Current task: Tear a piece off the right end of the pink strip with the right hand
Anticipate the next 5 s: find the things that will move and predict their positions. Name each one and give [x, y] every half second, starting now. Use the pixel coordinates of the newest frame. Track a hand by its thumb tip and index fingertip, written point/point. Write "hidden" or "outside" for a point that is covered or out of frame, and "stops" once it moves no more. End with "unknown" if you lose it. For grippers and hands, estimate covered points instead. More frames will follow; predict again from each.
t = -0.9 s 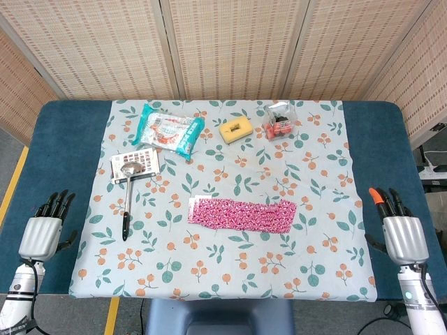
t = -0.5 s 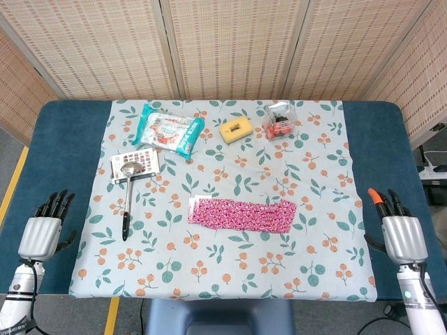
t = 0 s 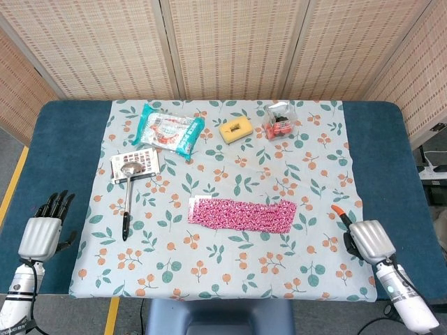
pink patterned card: [286, 213] [286, 213] [286, 213] [287, 211] [302, 212] [316, 223] [321, 233] hidden hidden [321, 233] [321, 233]
pink patterned card: [283, 216] [283, 216] [283, 216] [283, 216] [283, 216] [283, 216] [283, 216] [283, 216] [282, 214] [296, 207] [307, 205]
right hand: [346, 234]/[332, 205] [321, 236]/[306, 213] [305, 234]/[292, 212] [302, 231]/[288, 209] [317, 233]/[304, 210] [330, 244]/[317, 220] [328, 245]/[319, 226] [307, 233]/[294, 215] [297, 228]/[285, 210] [308, 221]/[300, 203] [330, 214]/[322, 194]

